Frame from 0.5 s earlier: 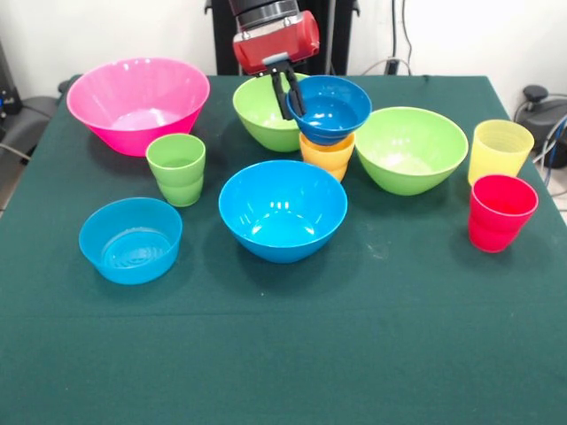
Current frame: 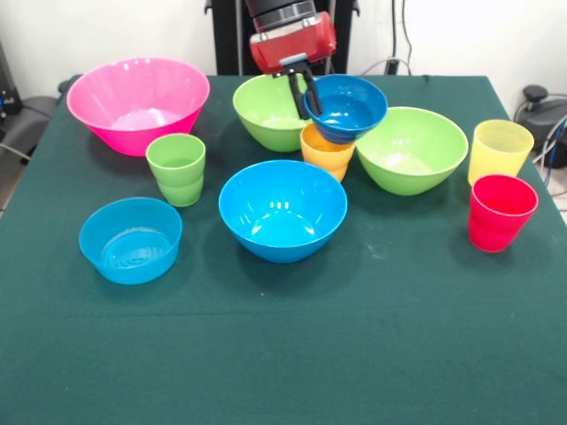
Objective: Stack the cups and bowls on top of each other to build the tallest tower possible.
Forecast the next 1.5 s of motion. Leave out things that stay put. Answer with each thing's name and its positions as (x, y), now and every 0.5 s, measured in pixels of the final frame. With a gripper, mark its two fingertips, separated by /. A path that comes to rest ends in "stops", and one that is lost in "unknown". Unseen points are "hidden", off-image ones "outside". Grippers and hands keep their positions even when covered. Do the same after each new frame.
small dark blue bowl: (345, 107) (356, 106) (346, 108) (342, 111)
gripper: (315, 115)/(315, 115) (329, 114)/(329, 114) (316, 115)/(316, 115) (310, 118)/(310, 118)

